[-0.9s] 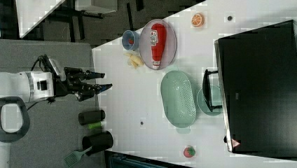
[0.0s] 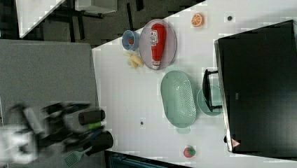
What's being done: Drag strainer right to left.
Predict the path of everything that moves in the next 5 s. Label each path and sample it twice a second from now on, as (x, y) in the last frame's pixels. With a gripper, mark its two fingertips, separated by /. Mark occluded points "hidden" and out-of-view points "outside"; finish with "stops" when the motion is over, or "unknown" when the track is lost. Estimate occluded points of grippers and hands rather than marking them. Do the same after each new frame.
green oval strainer: (179, 99) (179, 99) (178, 99) (176, 99) (174, 99) (165, 100) (156, 101) (148, 101) (140, 101) (131, 101) (124, 102)
black robot gripper: (90, 105)/(103, 128) (135, 101)/(143, 122) (163, 98)/(169, 118) (168, 96)/(172, 115) (173, 94)/(176, 112) (165, 95)/(167, 112) (153, 96)/(155, 113) (145, 95)/(147, 111) (136, 94)/(138, 110) (130, 94)/(132, 110) (124, 95)/(126, 110)

